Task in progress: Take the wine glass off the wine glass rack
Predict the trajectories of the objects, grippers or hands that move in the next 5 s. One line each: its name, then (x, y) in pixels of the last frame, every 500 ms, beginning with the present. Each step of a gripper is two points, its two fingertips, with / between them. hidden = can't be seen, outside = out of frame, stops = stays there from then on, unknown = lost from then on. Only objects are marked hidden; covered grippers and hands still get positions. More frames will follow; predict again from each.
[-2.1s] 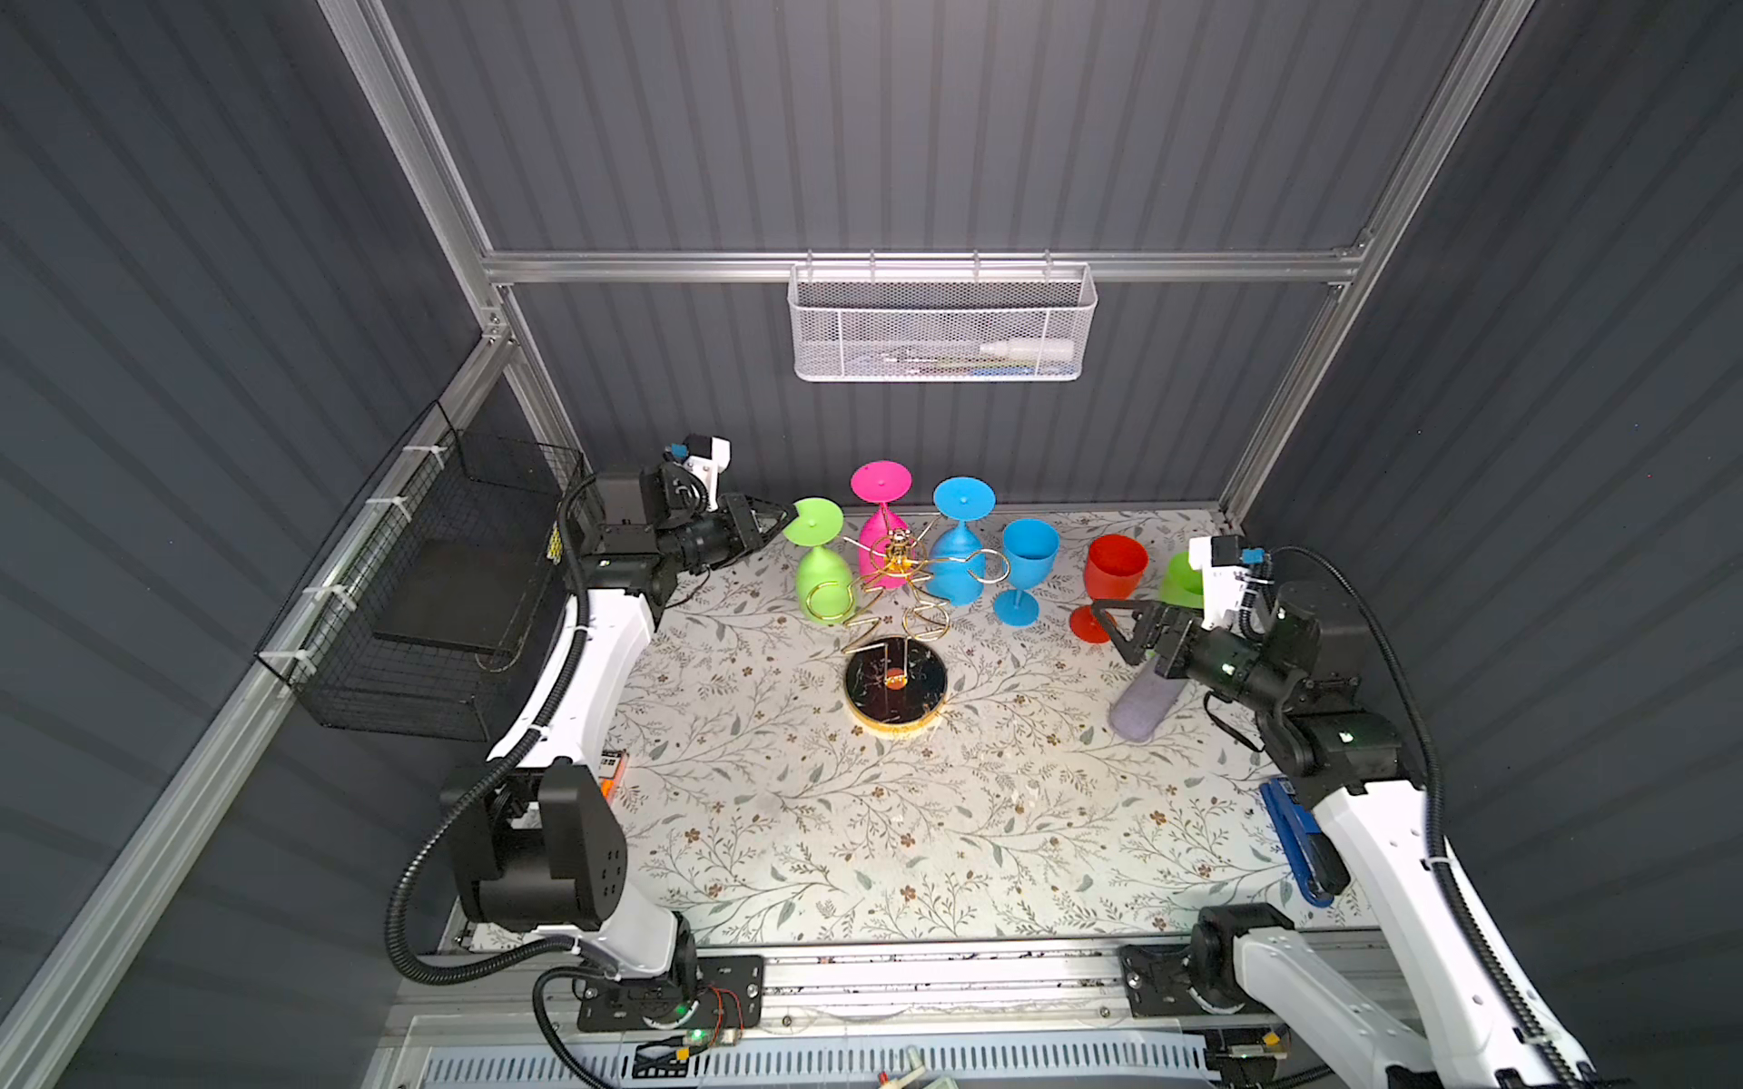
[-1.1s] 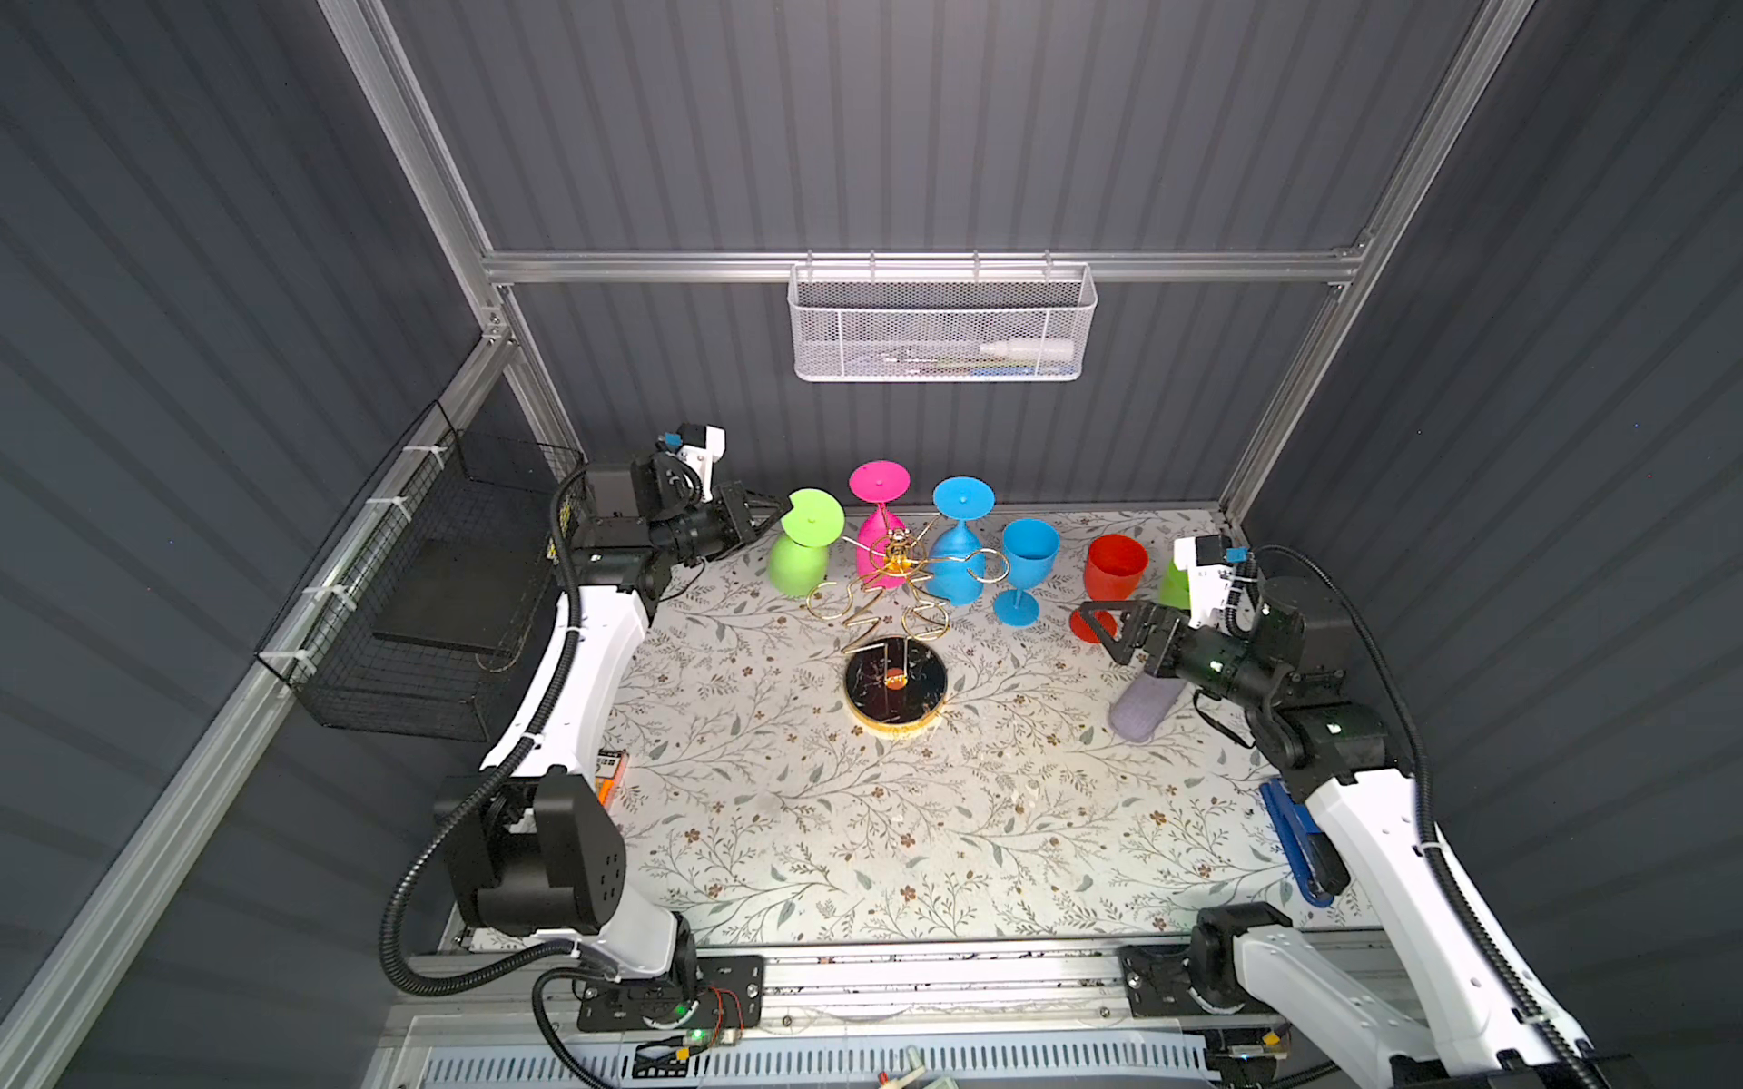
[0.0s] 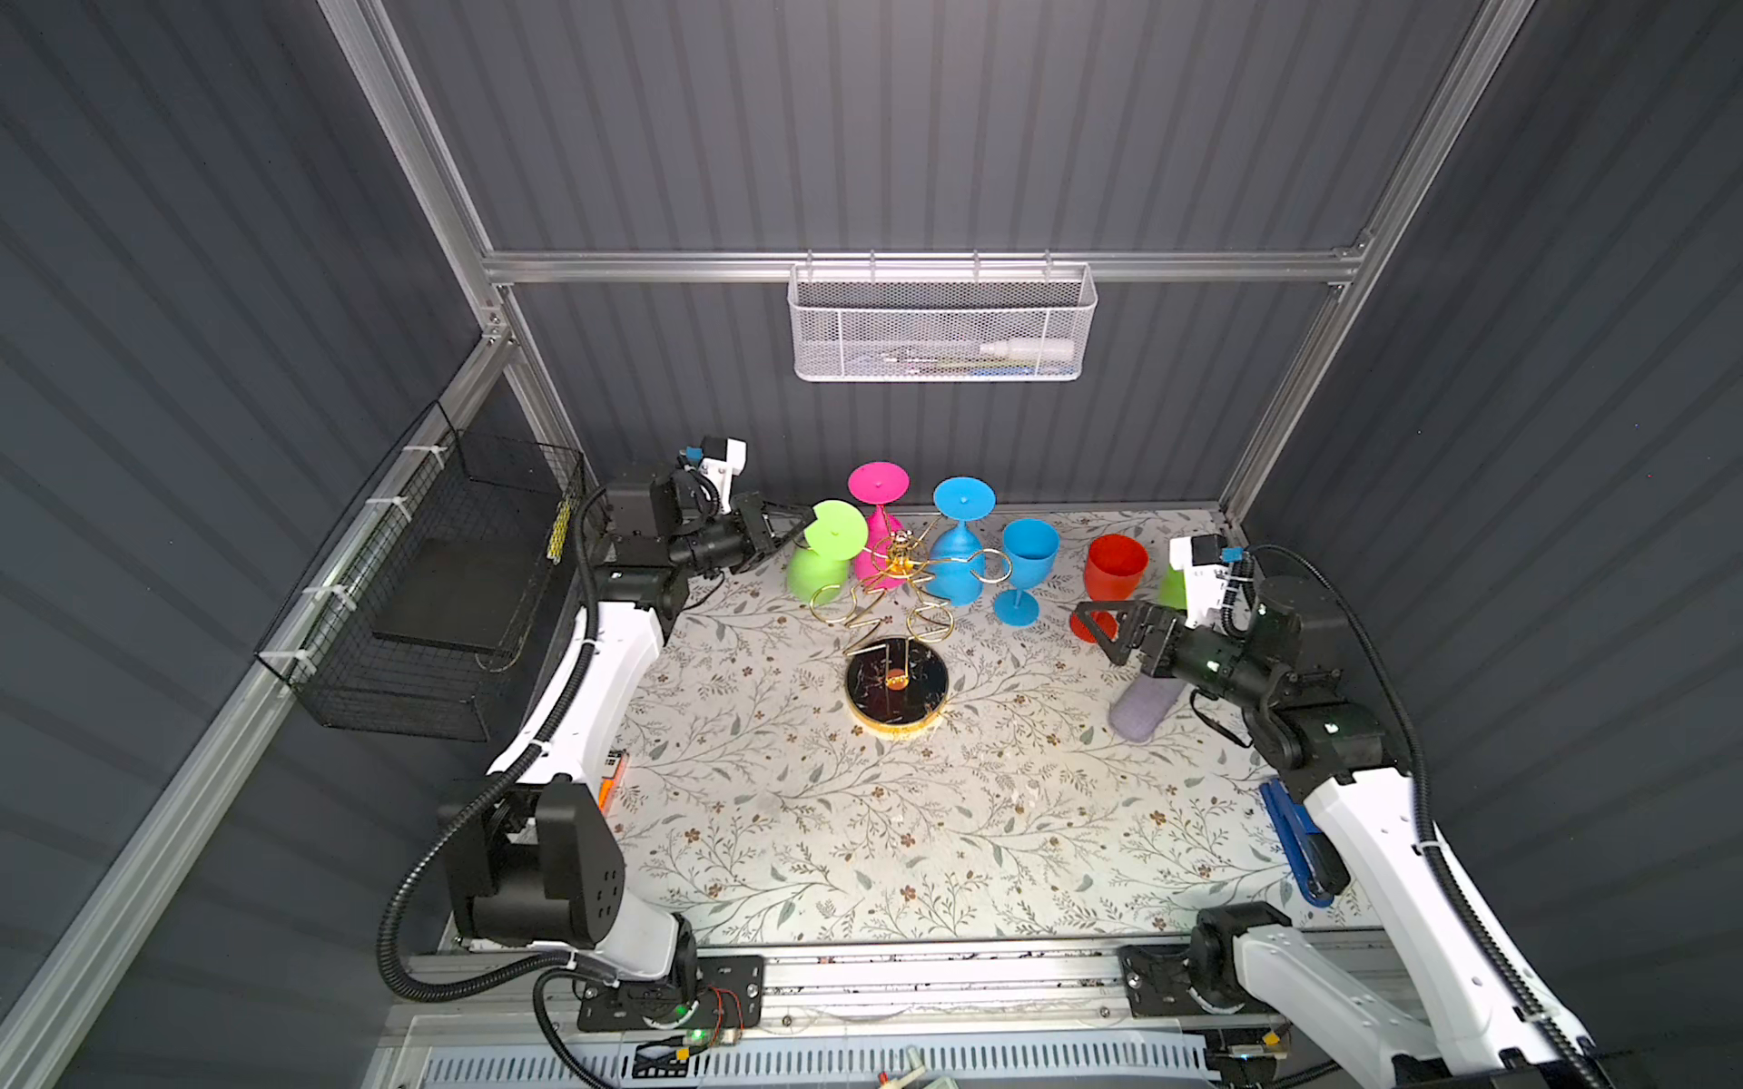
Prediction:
green wine glass: (823, 553) (831, 547) (828, 531) (806, 512) (773, 474) (768, 419) (837, 424) (897, 458) (917, 472) (928, 481) (942, 487)
robot's left gripper: (814, 516)/(815, 515) (818, 511)/(819, 510) (818, 490)/(818, 489) (787, 470)/(788, 469) (743, 435)/(743, 434) (726, 390)/(726, 390) (792, 392)/(792, 391) (852, 420)/(852, 420) (873, 431)/(873, 431) stops
robot's right gripper: (1080, 607)/(1118, 610) (1083, 609)/(1122, 610) (1084, 610)/(1122, 610) (1084, 610)/(1123, 611) (1093, 585)/(1136, 583) (1086, 555)/(1132, 546) (1039, 542)/(1086, 498) (975, 555)/(1023, 486) (930, 544)/(976, 471) (915, 511)/(969, 444) (896, 514)/(948, 448)

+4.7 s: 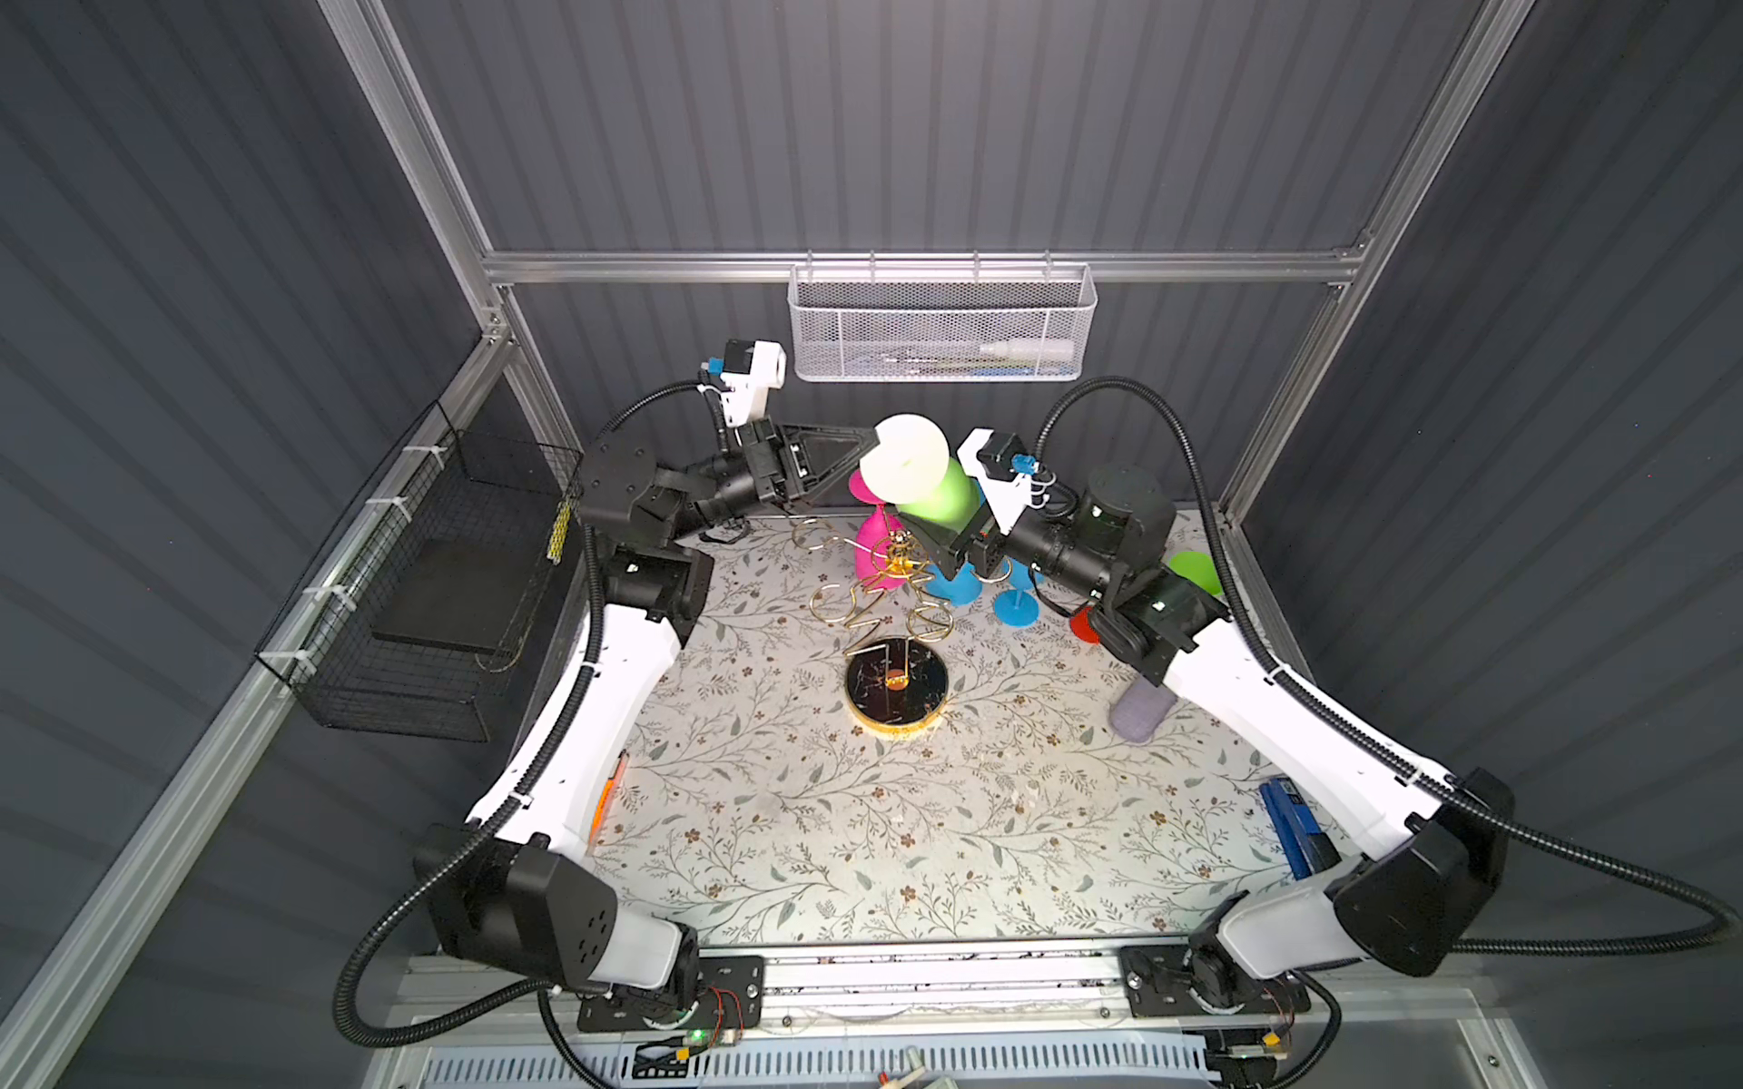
green wine glass: (929, 482) (955, 491) (980, 500) (1014, 534) (1058, 623) (1046, 630) (1031, 631) (1024, 633) (1020, 634) (1024, 627) (1025, 598)
robot's left gripper: (876, 438)/(875, 437) (876, 436)/(875, 435) (880, 439)/(875, 429) (858, 431)/(871, 433) (889, 454)/(922, 498) (946, 489)/(967, 547) (966, 509)/(981, 567) (987, 527)/(996, 572) (992, 537)/(997, 559) (989, 544)/(989, 547) (958, 517)/(960, 519)
robot's right gripper: (903, 513)/(955, 447) (897, 510)/(944, 450) (915, 522)/(958, 469) (988, 571)/(1032, 529) (1028, 645)/(1070, 620) (1010, 654)/(1050, 630) (1001, 652)/(1039, 629) (990, 653)/(1026, 631) (988, 654)/(1022, 633) (989, 654)/(1024, 633) (1023, 631)/(1072, 597)

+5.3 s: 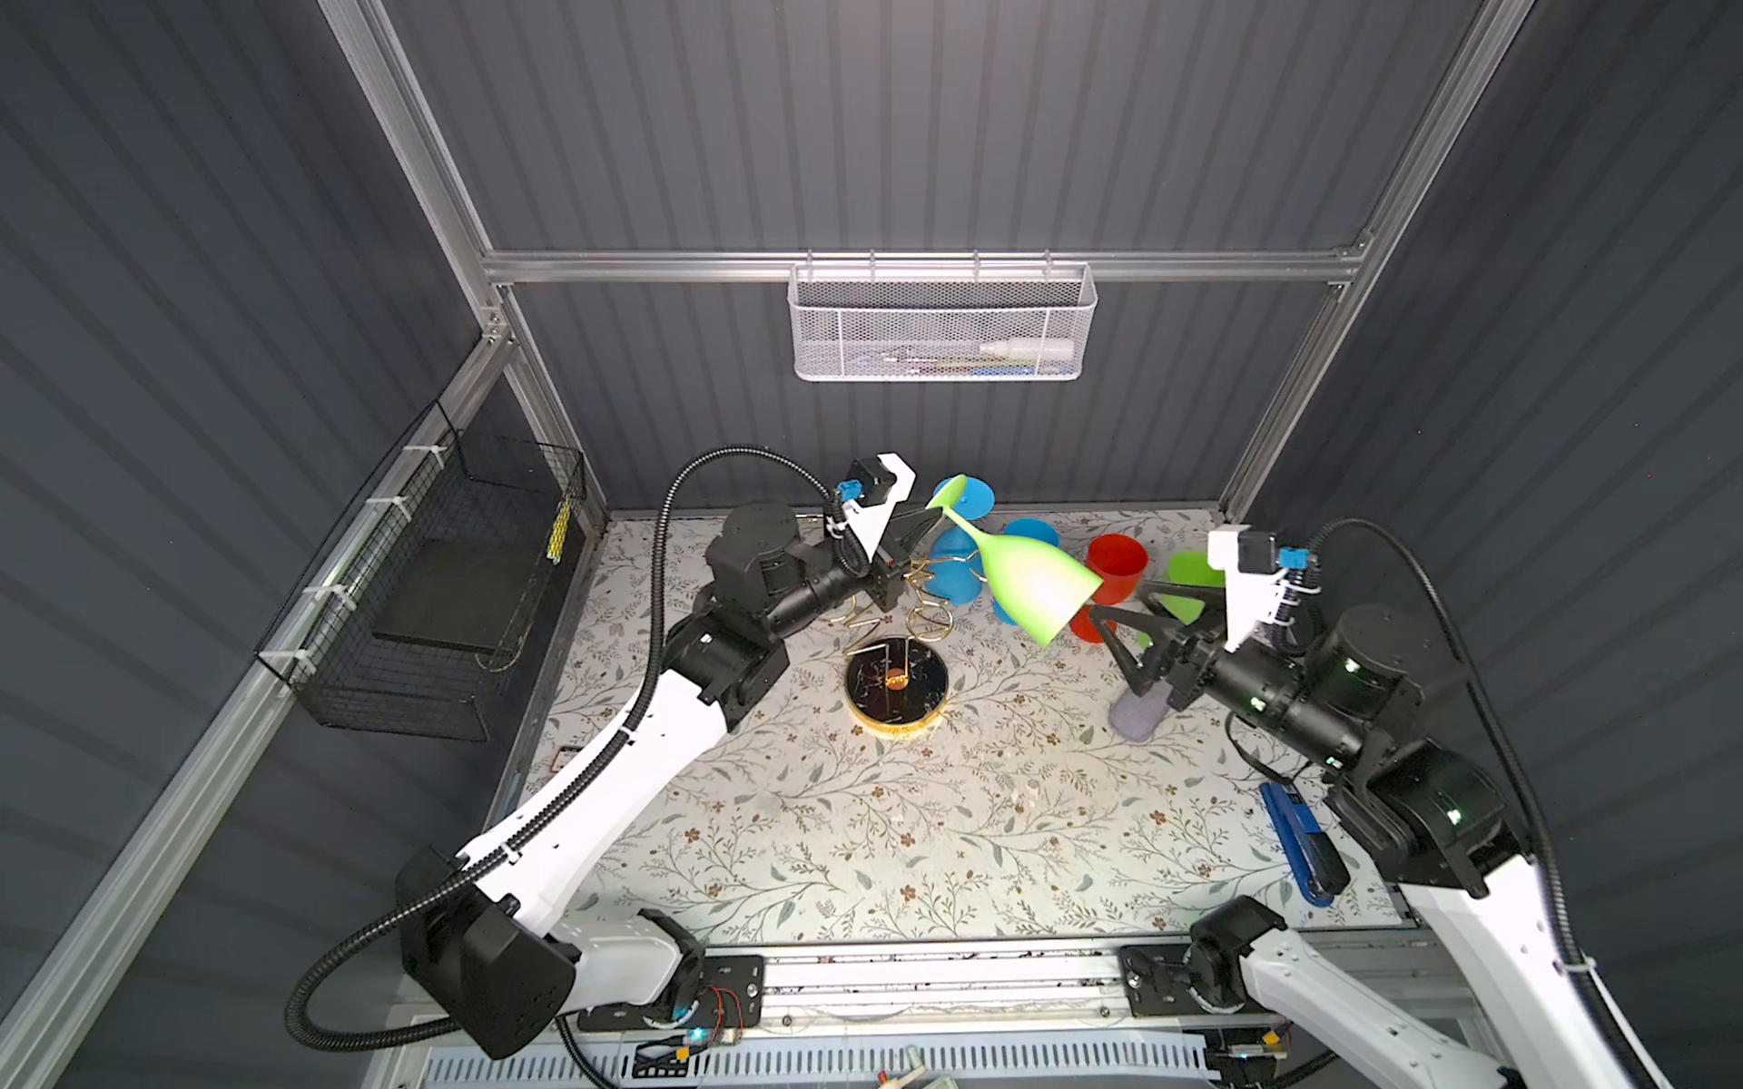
green wine glass: (1024, 574) (1025, 574) (1026, 573) (1043, 577) (1135, 629) (1228, 681) (1242, 697) (1261, 678) (1266, 651) (1257, 644) (1253, 640)
robot's left gripper: (938, 510)/(940, 512) (939, 516)/(940, 518) (936, 515)/(937, 517) (917, 498)/(944, 518) (795, 476)/(863, 496) (709, 506)/(791, 513) (685, 521)/(771, 527) (667, 552)/(755, 560) stops
robot's right gripper: (1091, 612)/(1135, 587) (1093, 604)/(1120, 593) (1077, 581)/(1082, 579) (1080, 579)/(1081, 579) (1202, 576)/(1202, 576) (1278, 691)/(1278, 691) (1293, 705)/(1294, 705) (1310, 685)/(1310, 685) (1312, 657)/(1313, 657) (1307, 646)/(1307, 646) (1301, 641)/(1302, 641)

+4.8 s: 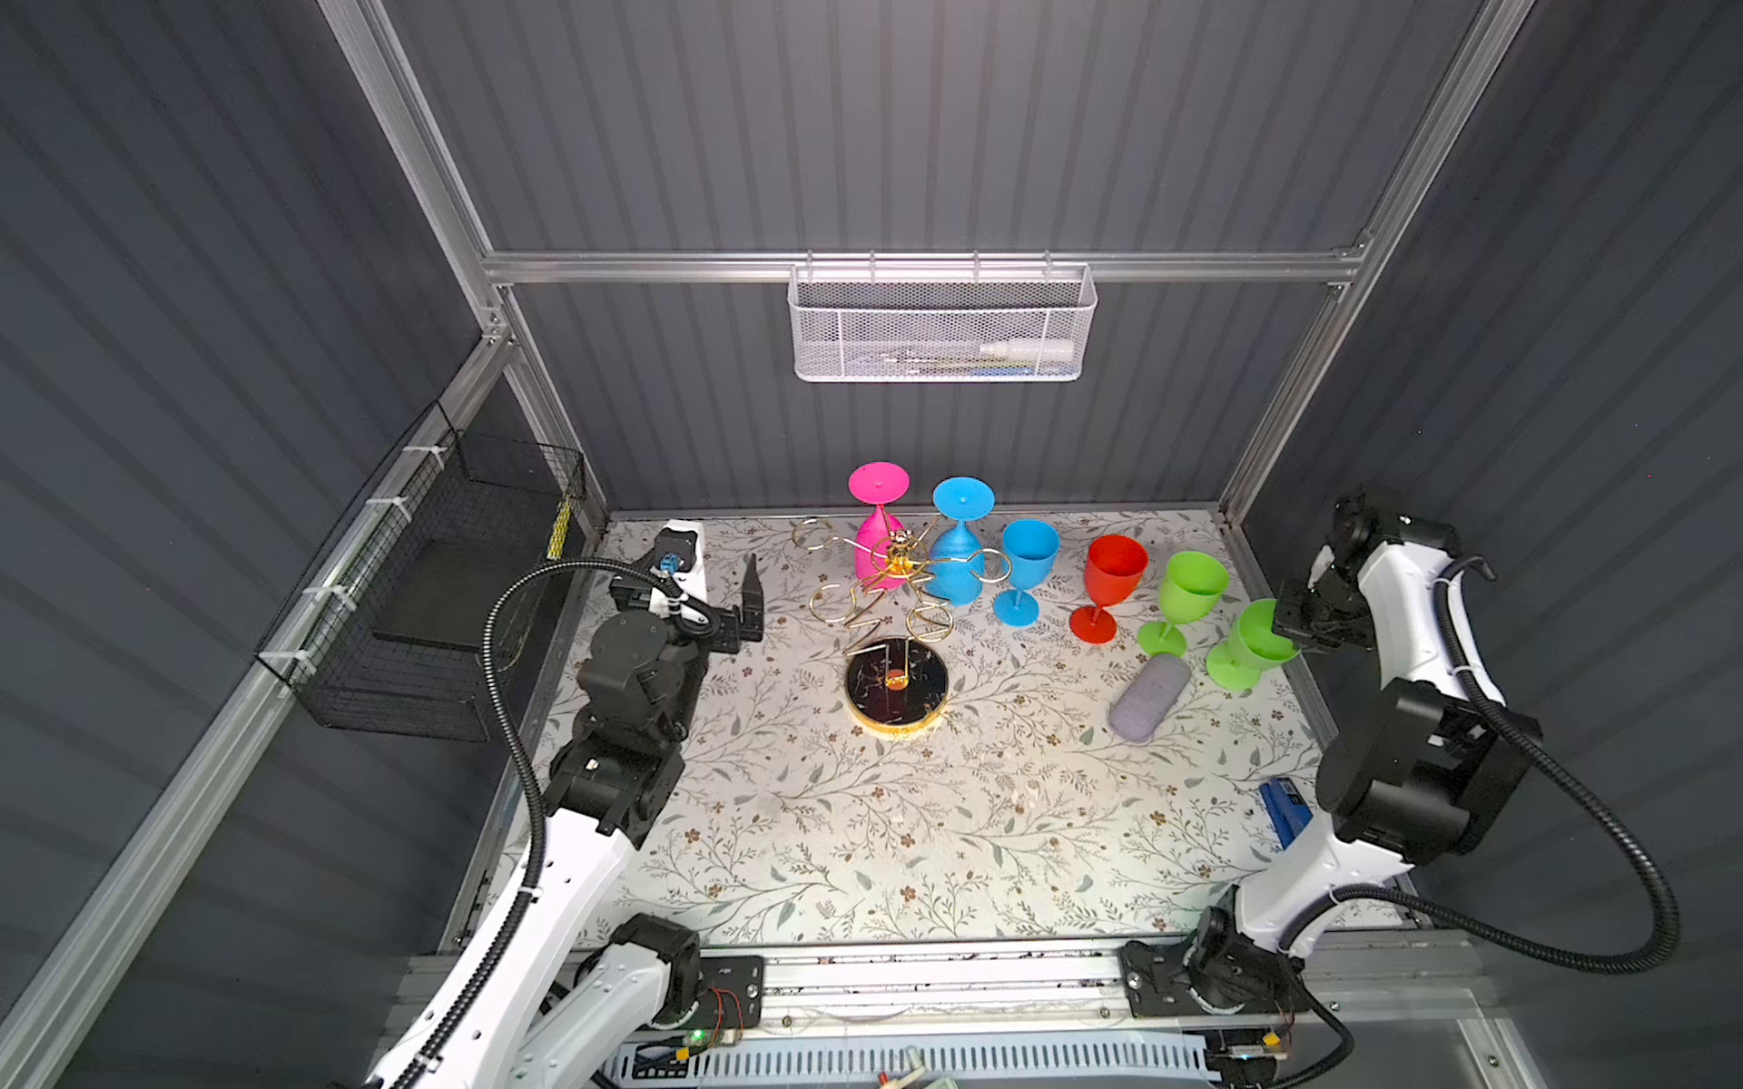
robot's left gripper: (664, 549)/(753, 560) (664, 549)/(753, 560) (661, 549)/(750, 559) (652, 531)/(735, 529) (738, 451)/(795, 452) (808, 459)/(840, 453) (823, 467)/(849, 460) (850, 469)/(870, 464) (859, 474)/(870, 471) (865, 469)/(867, 469) (873, 462)/(874, 462)
robot's right gripper: (1302, 643)/(1303, 643) (1298, 641)/(1301, 642) (1284, 607)/(1320, 620) (1272, 561)/(1327, 589) (1186, 578)/(1235, 591) (1103, 601)/(1147, 602) (1079, 603)/(1121, 602) stops

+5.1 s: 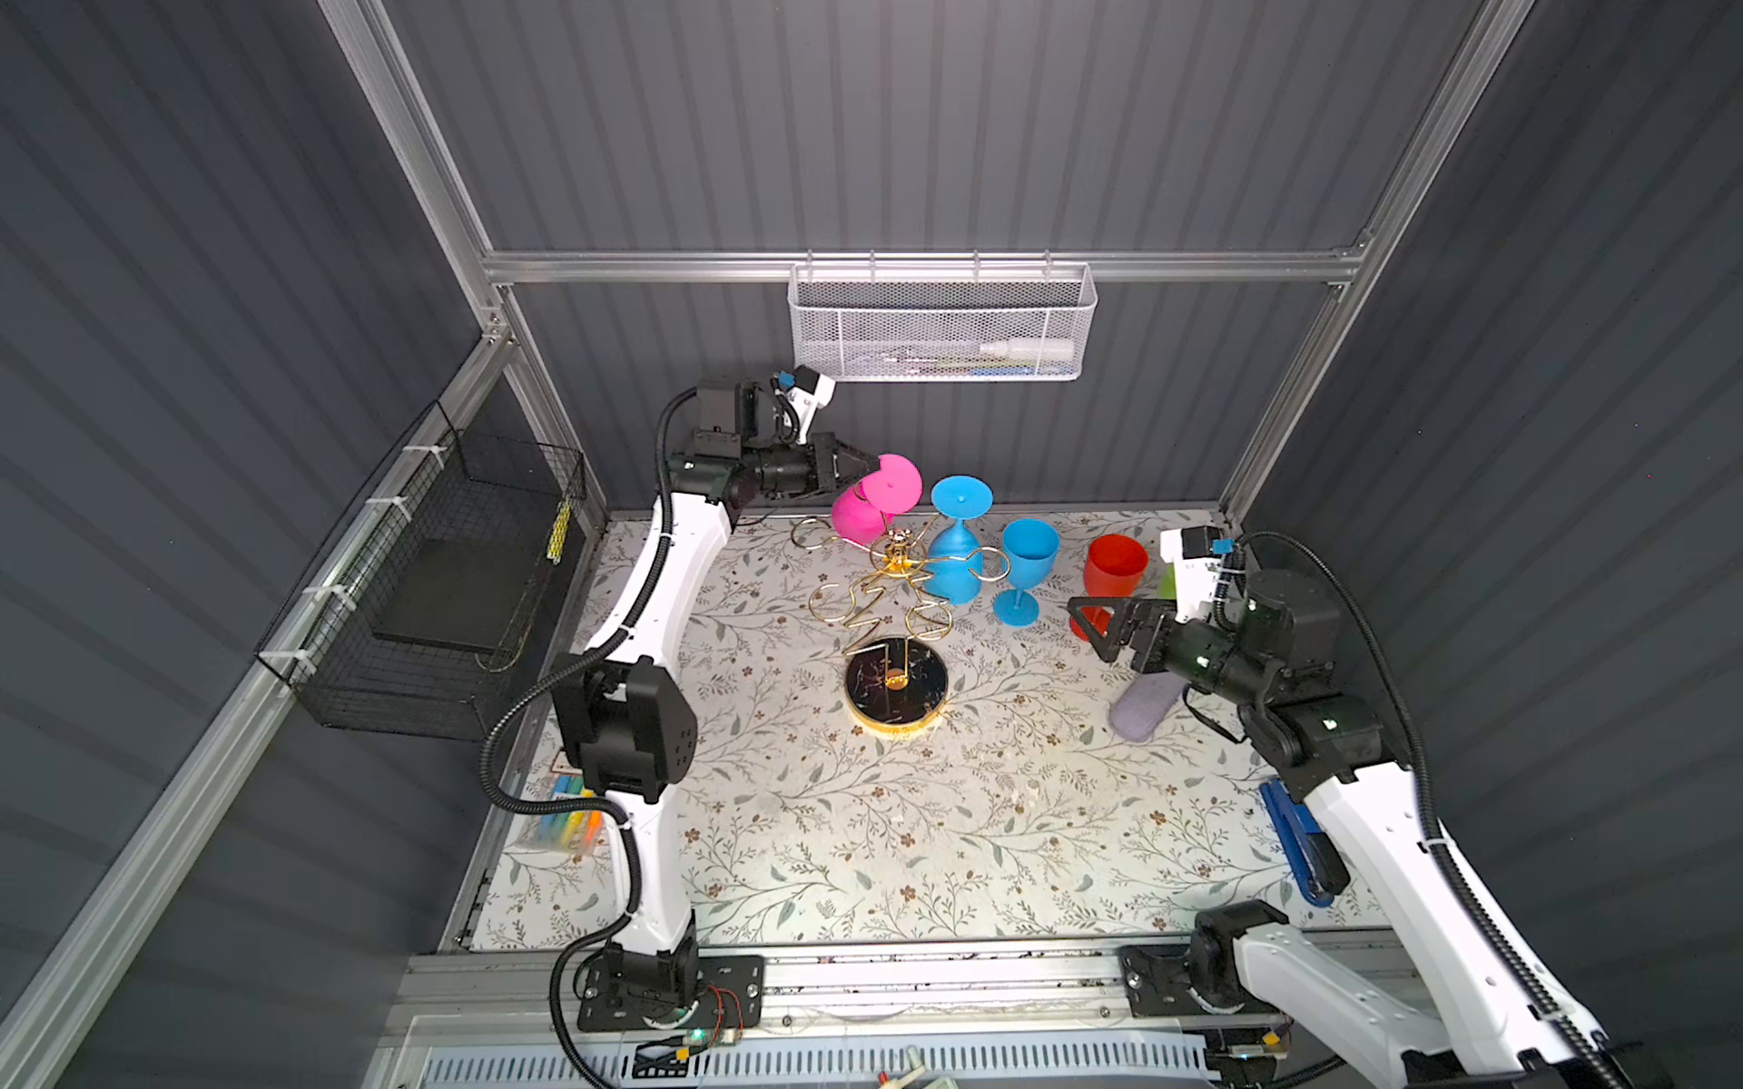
pink wine glass: (871, 501) (865, 494) (868, 499) (888, 512) (906, 502) (914, 469) (915, 436) (923, 418) (940, 429) (956, 464) (959, 480)
robot's left gripper: (873, 463)/(875, 462) (865, 455)/(866, 455) (865, 458)/(866, 458) (885, 474)/(885, 473) (903, 469)/(904, 468) (905, 435)/(906, 434) (899, 400)/(900, 400) (895, 379)/(896, 379) (897, 387)/(897, 386) (907, 419)/(906, 418) (906, 434)/(906, 433)
robot's right gripper: (1072, 602)/(1117, 600) (1074, 604)/(1119, 601) (1074, 604)/(1119, 603) (1074, 604)/(1119, 603) (1079, 607)/(1124, 604) (1084, 608)/(1131, 605) (1089, 606)/(1139, 601) (1097, 573)/(1152, 562) (1080, 545)/(1140, 513) (1018, 534)/(1082, 481) (961, 522)/(1021, 461)

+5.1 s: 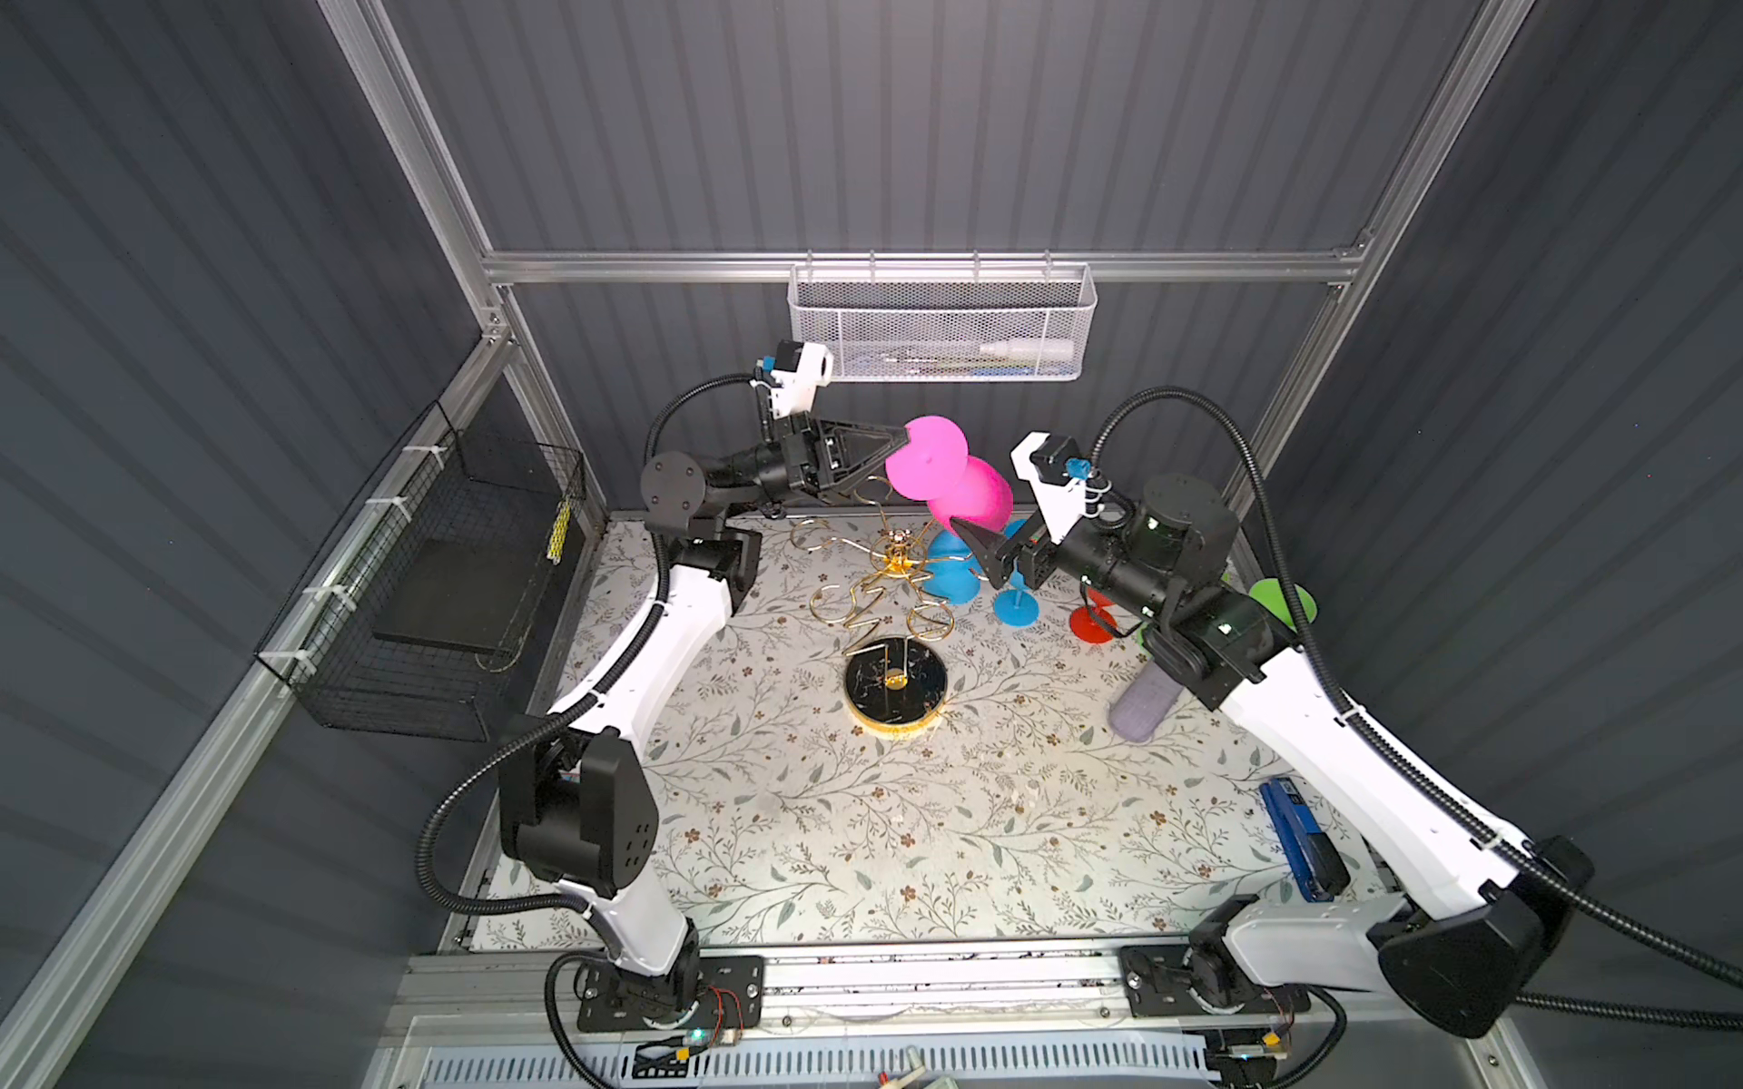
pink wine glass: (959, 482) (954, 482) (956, 484) (996, 508) (1022, 583) (1024, 618) (999, 618) (989, 623) (991, 619) (999, 574) (997, 550)
robot's left gripper: (907, 436)/(906, 435) (905, 437)/(904, 436) (904, 437)/(903, 435) (908, 438)/(899, 432) (915, 461)/(940, 498) (928, 490)/(948, 544) (946, 507)/(958, 561) (960, 517)/(967, 559) (961, 528)/(962, 535) (925, 496)/(927, 499) (910, 498)/(912, 500)
robot's right gripper: (955, 517)/(1015, 456) (931, 513)/(988, 453) (928, 514)/(972, 465) (976, 537)/(1023, 494) (1008, 611)/(1051, 585) (994, 629)/(1033, 607) (971, 632)/(1007, 611) (958, 635)/(992, 615) (956, 633)/(991, 614) (1005, 620)/(1048, 591) (1089, 607)/(1119, 590)

